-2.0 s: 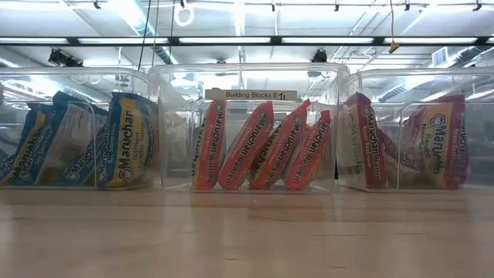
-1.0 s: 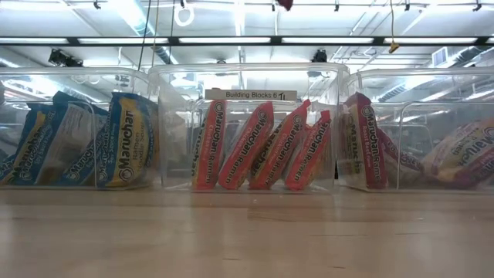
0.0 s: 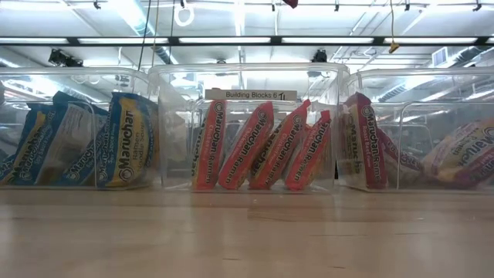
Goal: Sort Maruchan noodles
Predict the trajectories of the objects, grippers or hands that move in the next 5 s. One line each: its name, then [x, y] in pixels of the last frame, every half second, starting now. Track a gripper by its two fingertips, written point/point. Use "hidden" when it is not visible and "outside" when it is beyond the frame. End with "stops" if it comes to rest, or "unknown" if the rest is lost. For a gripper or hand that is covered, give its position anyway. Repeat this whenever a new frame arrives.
dark red ramen packet: [290, 1] [289, 2] [336, 21] [383, 40] [406, 69] [413, 104] [420, 139] [426, 142] [422, 143] stops
robot's right gripper: outside outside outside [372, 6]/[372, 6] [407, 68]/[408, 69] [404, 108]/[405, 108] [401, 111]/[402, 111] [410, 117]/[421, 120] [413, 97]/[429, 101] [432, 104]/[445, 106] [464, 116]/[464, 115]

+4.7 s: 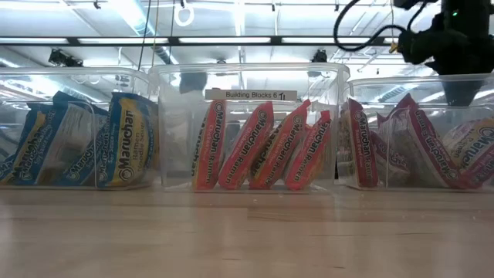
dark red ramen packet: [421, 143] [421, 143] [421, 143] [421, 144] [420, 144] [422, 145] [430, 145] [433, 145] [435, 145] stops
dark red and yellow ramen packet: [472, 154] [472, 154] [472, 154] [472, 154] [472, 154] [474, 154] [481, 154] [483, 154] [485, 154] stops
clear plastic bin: [422, 133] [422, 133] [422, 133] [422, 133] [422, 133] [424, 133] [430, 134] [432, 134] stops
dark red and yellow ramen packet: [359, 143] [359, 143] [359, 143] [359, 143] [359, 143] [361, 143] [368, 143] [371, 143] stops
dark red ramen packet: [387, 158] [387, 158] [387, 158] [387, 158] [387, 158] [389, 158] [398, 158] [402, 158] stops
robot's right gripper: [454, 108]/[463, 108] [491, 119]/[482, 117] outside/[490, 118] outside outside [449, 134]/[447, 135] outside outside outside outside [491, 108]/[490, 108]

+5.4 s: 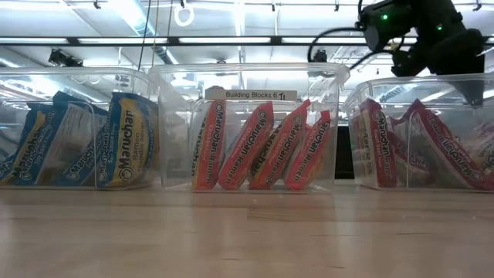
dark red and yellow ramen packet: [486, 154] [486, 154] [486, 154] [479, 133] [482, 138] [485, 144] [485, 144] [485, 144] [484, 144] [479, 143] [479, 143]
robot's right gripper: [483, 107]/[483, 107] outside outside [474, 106]/[474, 106] [441, 121]/[442, 122] [386, 91]/[391, 98] [400, 120]/[398, 122] [382, 97]/[382, 101] [364, 90]/[362, 100] [363, 57]/[360, 72] outside

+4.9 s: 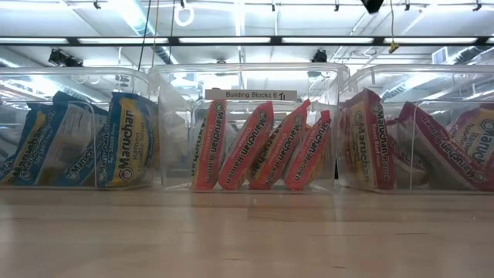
robot's left gripper: outside outside [216, 5]/[216, 4] [157, 2]/[156, 1] outside [113, 17]/[112, 17] [113, 39]/[112, 38] [117, 55]/[116, 55] stops
robot's right gripper: outside outside outside outside outside [382, 24]/[379, 28] [389, 46]/[385, 50] [389, 67]/[385, 71] stops

